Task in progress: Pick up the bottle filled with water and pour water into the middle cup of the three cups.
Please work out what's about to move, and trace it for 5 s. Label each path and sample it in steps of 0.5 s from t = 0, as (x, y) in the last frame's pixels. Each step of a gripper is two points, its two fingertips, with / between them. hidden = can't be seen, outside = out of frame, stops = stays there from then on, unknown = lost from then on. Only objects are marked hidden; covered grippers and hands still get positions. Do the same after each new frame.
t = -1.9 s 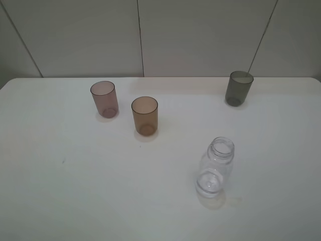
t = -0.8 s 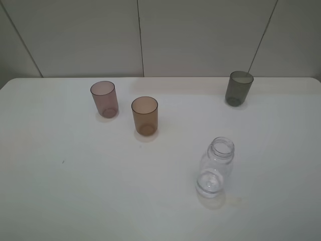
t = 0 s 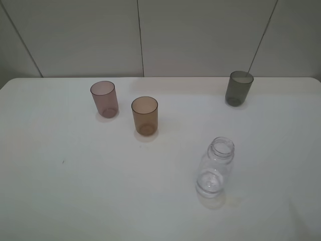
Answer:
black robot gripper: outside outside (267, 133)/(306, 107) (267, 146)/(304, 121) (247, 147)/(283, 131) (242, 154)/(277, 140) (229, 168)/(262, 149) (223, 176)/(255, 156) (216, 178)/(247, 157) (209, 180)/(238, 157) (200, 185)/(229, 160)

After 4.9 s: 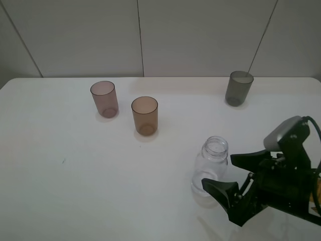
clear plastic bottle: (210, 167) (206, 166) (204, 167) (204, 167) (204, 167) (203, 166) (203, 165) (204, 162) (211, 146) (210, 124) (191, 101)
black robot gripper: (202, 183)/(231, 159) (195, 190)/(222, 165) (191, 186)/(220, 163) (191, 184)/(220, 160) (188, 185)/(217, 161) (184, 182)/(212, 160) (180, 180)/(208, 159) (182, 177)/(204, 160) (188, 160)/(209, 147) (187, 137)/(209, 126) (173, 116)/(196, 106)

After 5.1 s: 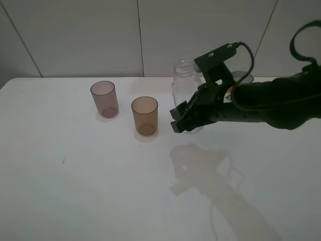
clear plastic bottle: (188, 96) (182, 87) (180, 87) (180, 85) (176, 79) (174, 78) (171, 77) (169, 75) (164, 75) (163, 75) (163, 73)
black robot gripper: (171, 112)/(194, 102) (175, 99)/(192, 91) (177, 95)/(190, 87) (181, 95)/(188, 79) (178, 89)/(183, 72) (179, 89)/(178, 70) (176, 86)/(174, 68) (174, 84)/(171, 66) (170, 83)/(165, 66) (169, 82)/(164, 66) (170, 79)/(163, 63)

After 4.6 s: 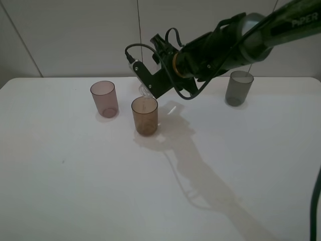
clear plastic bottle: (164, 75) (163, 72) (162, 69) (160, 66) (160, 65) (158, 65) (156, 65) (152, 63) (155, 46) (169, 62) (184, 82)
black robot gripper: (170, 82)/(164, 65) (170, 78)/(162, 62) (170, 74)/(160, 59) (168, 70)/(157, 57) (168, 69)/(154, 57) (166, 69)/(153, 58) (164, 69)/(152, 57) (159, 70)/(150, 54) (156, 59)/(165, 41) (164, 73)/(179, 60) (173, 89)/(193, 81)

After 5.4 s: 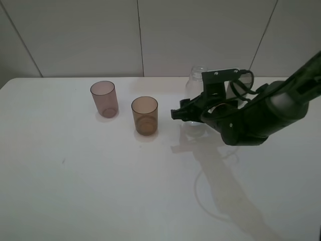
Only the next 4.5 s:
clear plastic bottle: (198, 99) (194, 102) (193, 104) stops
black robot gripper: (181, 104)/(205, 100) (178, 108)/(201, 103) (174, 110)/(204, 103) (173, 94)/(209, 89) (185, 75)/(223, 75) (218, 110)/(254, 115) outside outside outside outside

